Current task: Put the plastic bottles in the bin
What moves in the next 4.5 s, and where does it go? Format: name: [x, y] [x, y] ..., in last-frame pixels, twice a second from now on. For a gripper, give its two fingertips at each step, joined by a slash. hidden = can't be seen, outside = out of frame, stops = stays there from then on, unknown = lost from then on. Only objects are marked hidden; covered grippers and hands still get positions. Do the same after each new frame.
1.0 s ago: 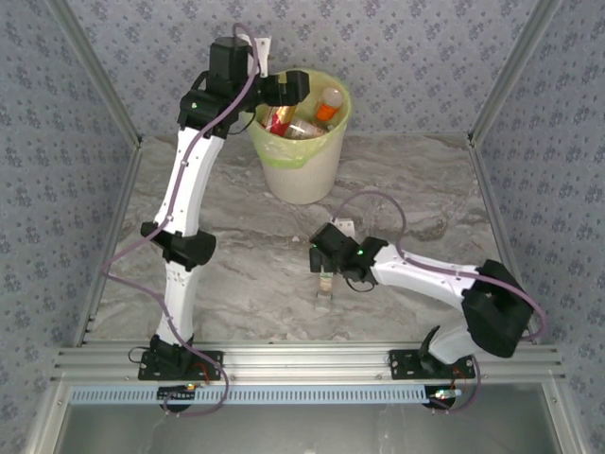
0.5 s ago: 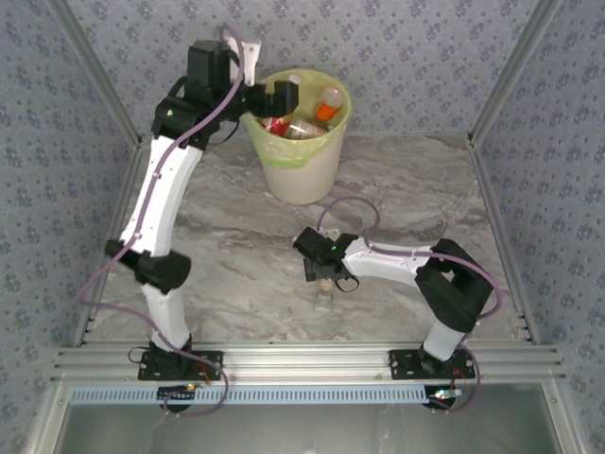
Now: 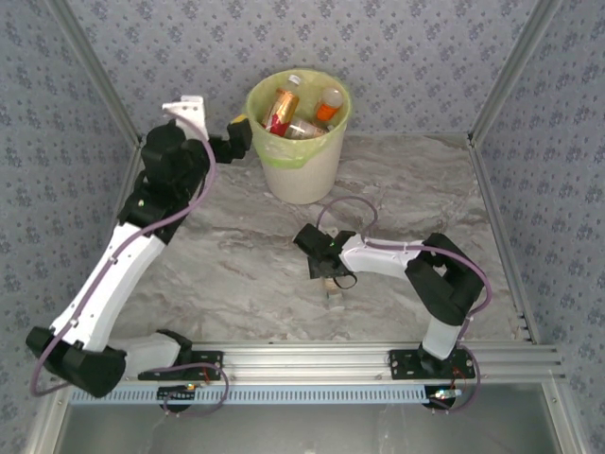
small clear plastic bottle with green and white label: [329, 275] [326, 253] [329, 193] [323, 127] [317, 106] [316, 112] stops
robot's left gripper: [201, 116]/[242, 117] [174, 179]/[209, 164] [163, 211]/[193, 190] [160, 218]/[189, 196] [152, 221]/[181, 198] [145, 223]/[173, 200] [129, 229]/[159, 207] [143, 235]/[175, 221] [165, 223]/[197, 217] [161, 222]/[193, 214]
robot's right gripper: [319, 267]/[340, 265] [313, 242]/[331, 240] [309, 195]/[329, 192] [316, 90]/[335, 93] [299, 76]/[319, 80] [312, 89]/[344, 92] [381, 138]/[423, 142] [419, 194]/[456, 204] [411, 222]/[445, 227] [406, 226]/[439, 229]

